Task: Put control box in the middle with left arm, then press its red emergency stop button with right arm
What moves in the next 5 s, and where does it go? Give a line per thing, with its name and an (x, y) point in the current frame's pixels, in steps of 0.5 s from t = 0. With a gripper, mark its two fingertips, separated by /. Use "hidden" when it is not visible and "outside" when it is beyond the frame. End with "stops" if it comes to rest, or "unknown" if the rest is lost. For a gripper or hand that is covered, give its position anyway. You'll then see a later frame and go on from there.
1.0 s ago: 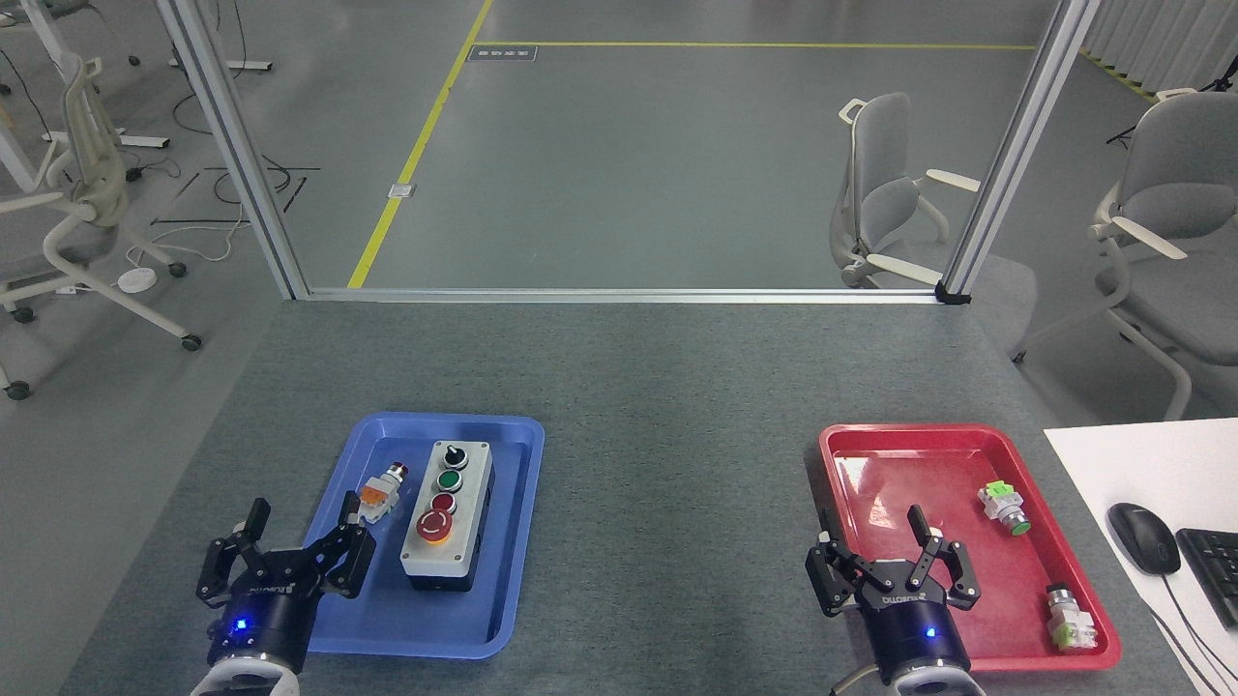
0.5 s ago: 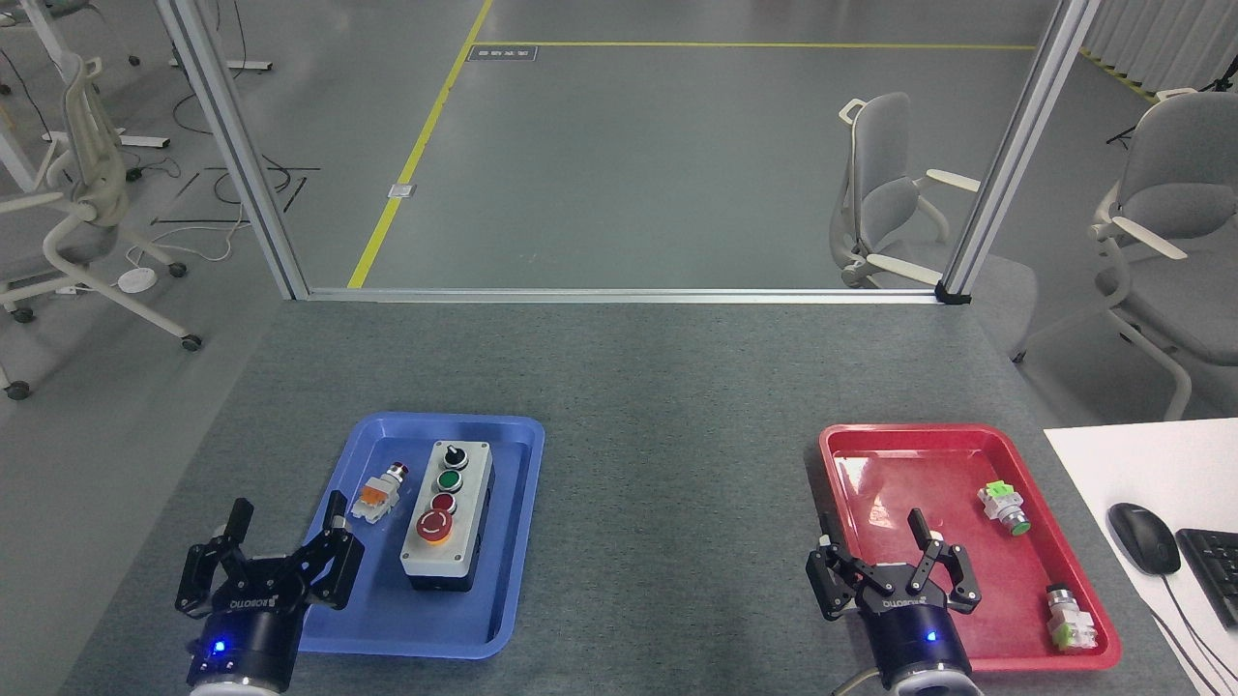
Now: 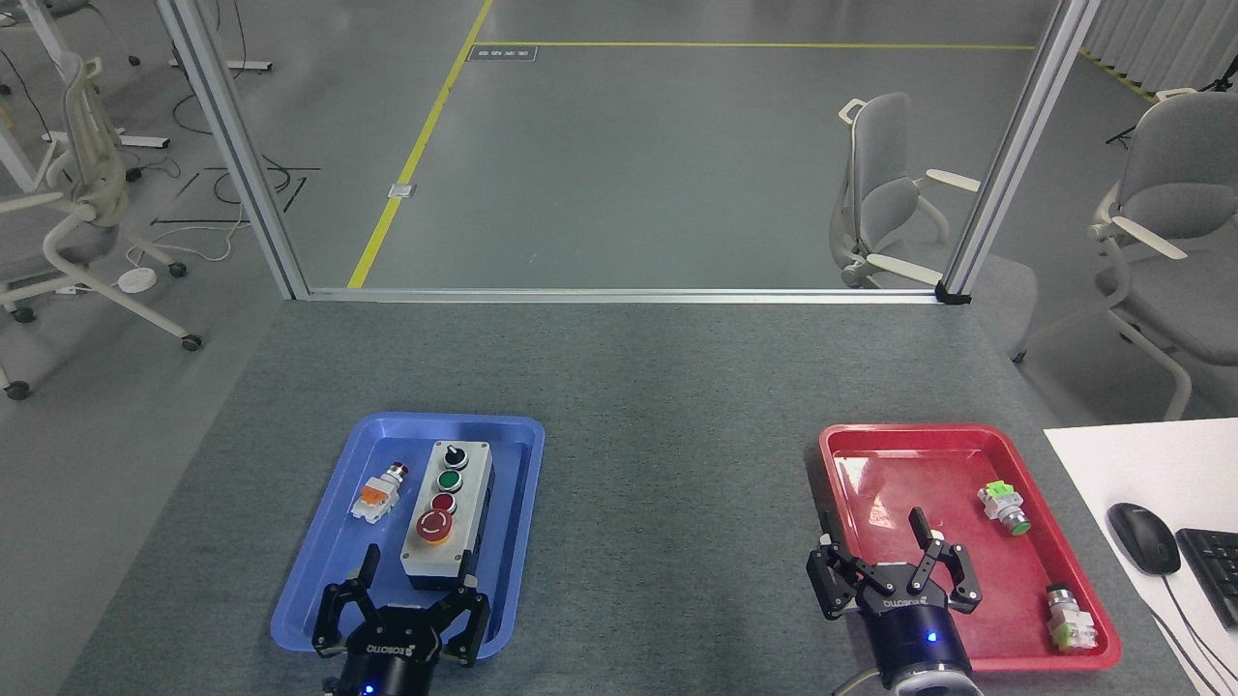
grey control box with buttons: (447, 512) (447, 512) (447, 512) (447, 511) (450, 501) (476, 467) (573, 458) (675, 523) (707, 552) (702, 555) (687, 559)
robot's left gripper: (370, 544)/(455, 547) (409, 553)/(487, 555) (379, 545)/(458, 543) (394, 548)/(471, 547) (415, 530)/(464, 528) (438, 477)/(438, 477) (576, 475)/(576, 475) (663, 545)/(663, 545) (663, 553)/(717, 585) (647, 550)/(716, 590) (500, 573)/(569, 611)
robot's right gripper: (907, 509)/(826, 514) (908, 508)/(826, 513) (907, 506)/(825, 512) (906, 509)/(825, 514) (905, 512)/(824, 517) (904, 512)/(824, 517) (903, 511)/(822, 516) (904, 495)/(822, 499) (906, 497)/(824, 502) (905, 504)/(826, 507) (843, 505)/(843, 505)

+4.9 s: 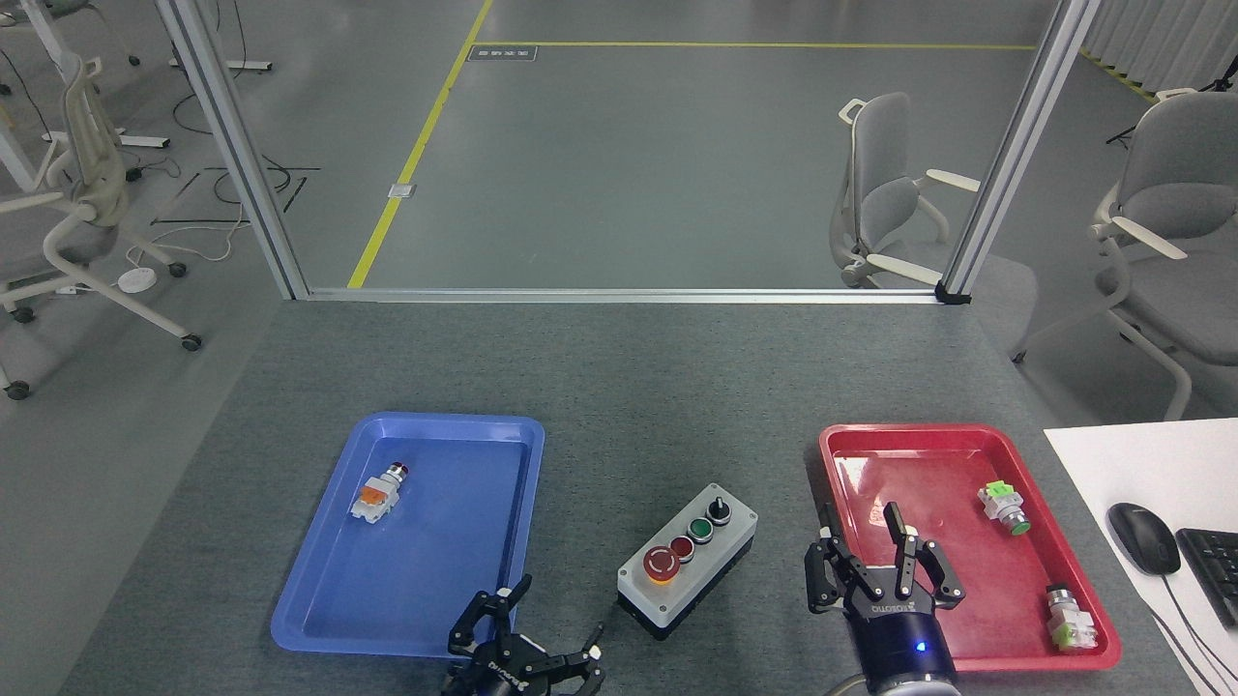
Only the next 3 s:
robot's left gripper: (530, 577)/(598, 617) (275, 500)/(353, 506) (187, 457)/(267, 436) (191, 470)/(272, 449) (196, 468)/(276, 448) (281, 494)/(354, 477) (288, 497)/(360, 478)
robot's right gripper: (858, 500)/(844, 500) (768, 513)/(768, 513) (666, 520)/(666, 520) (650, 549)/(650, 549) (669, 536)/(669, 536) (822, 488)/(751, 491) (932, 496)/(849, 491)

